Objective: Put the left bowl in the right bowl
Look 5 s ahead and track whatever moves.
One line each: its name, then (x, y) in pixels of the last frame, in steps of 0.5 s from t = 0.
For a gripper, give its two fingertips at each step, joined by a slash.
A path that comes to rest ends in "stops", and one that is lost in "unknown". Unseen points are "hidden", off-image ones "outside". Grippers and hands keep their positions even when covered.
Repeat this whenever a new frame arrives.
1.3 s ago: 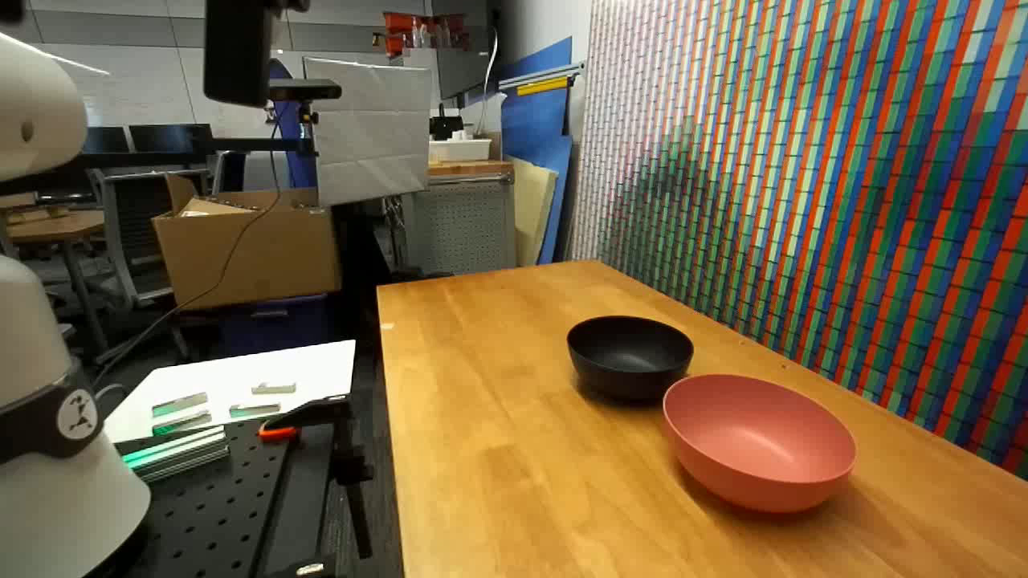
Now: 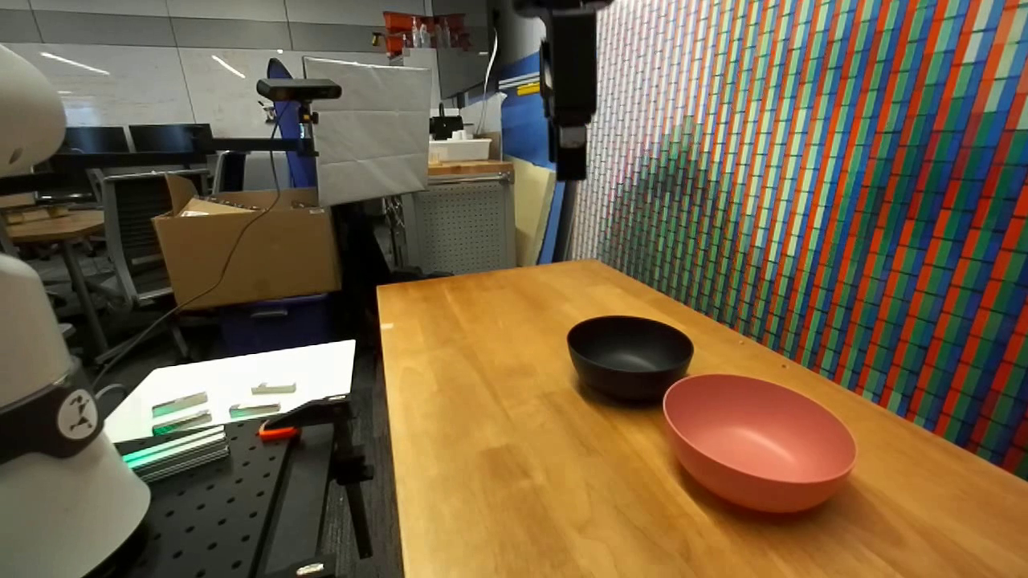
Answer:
black bowl: (630, 358) (630, 358) (630, 358) (627, 362) (623, 366) (621, 369) (626, 361) (648, 334) (701, 309) (753, 333) (765, 371)
gripper: (570, 179)/(560, 163) (607, 302)/(604, 272) (604, 357)/(603, 326) (608, 388)/(606, 357) (614, 420)/(612, 398) (620, 411)/(620, 405) (627, 399)/(626, 395) (644, 354)/(643, 352) (709, 324)/(708, 322) (764, 355)/(763, 353) (767, 410)/(766, 407)

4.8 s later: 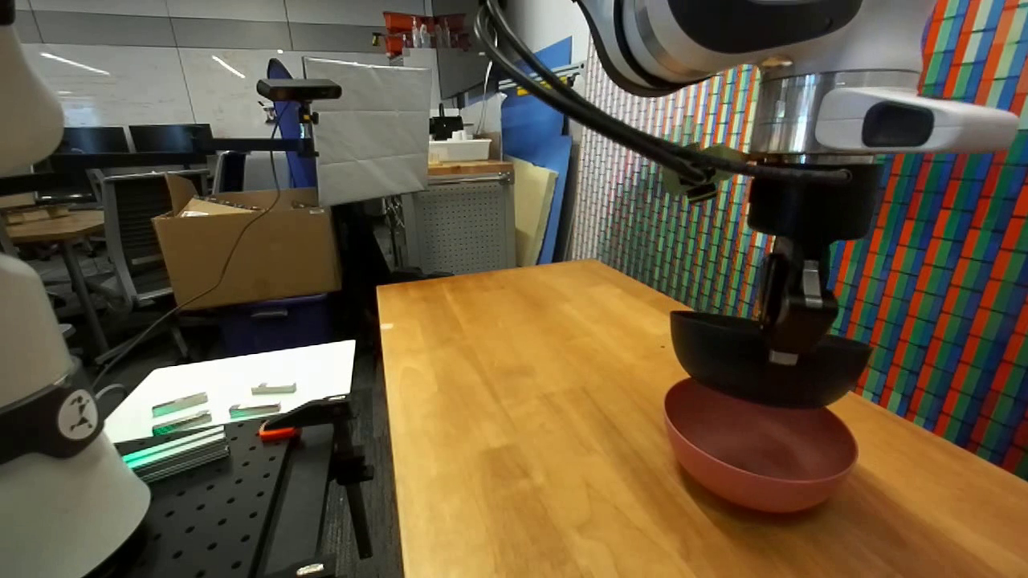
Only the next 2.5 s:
black bowl: (769, 360) (758, 389) (750, 412) stops
pink bowl: (758, 442) (751, 434) (745, 428) stops
gripper: (775, 389)/(774, 386) (752, 434)/(752, 430) (758, 444)/(757, 440) (746, 418)/(735, 385) (730, 262)/(706, 231) (765, 115)/(697, 133)

